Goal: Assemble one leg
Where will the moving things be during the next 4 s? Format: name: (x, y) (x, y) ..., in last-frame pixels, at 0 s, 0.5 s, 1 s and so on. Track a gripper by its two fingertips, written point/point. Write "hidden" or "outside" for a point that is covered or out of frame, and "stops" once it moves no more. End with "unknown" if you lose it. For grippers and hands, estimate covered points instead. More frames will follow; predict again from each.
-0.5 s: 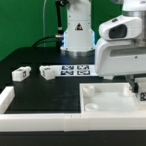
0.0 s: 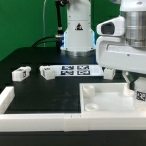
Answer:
white square tabletop: (114, 101) (114, 101) (114, 101) (114, 101) (114, 101) (113, 101) (112, 100) (110, 99) (111, 100)
gripper: (135, 89)/outside (130, 88)/outside (130, 92)/outside (135, 95)/outside (137, 96)/outside (139, 93)/outside (138, 92)/outside (131, 89)/(144, 93) (123, 87)/outside

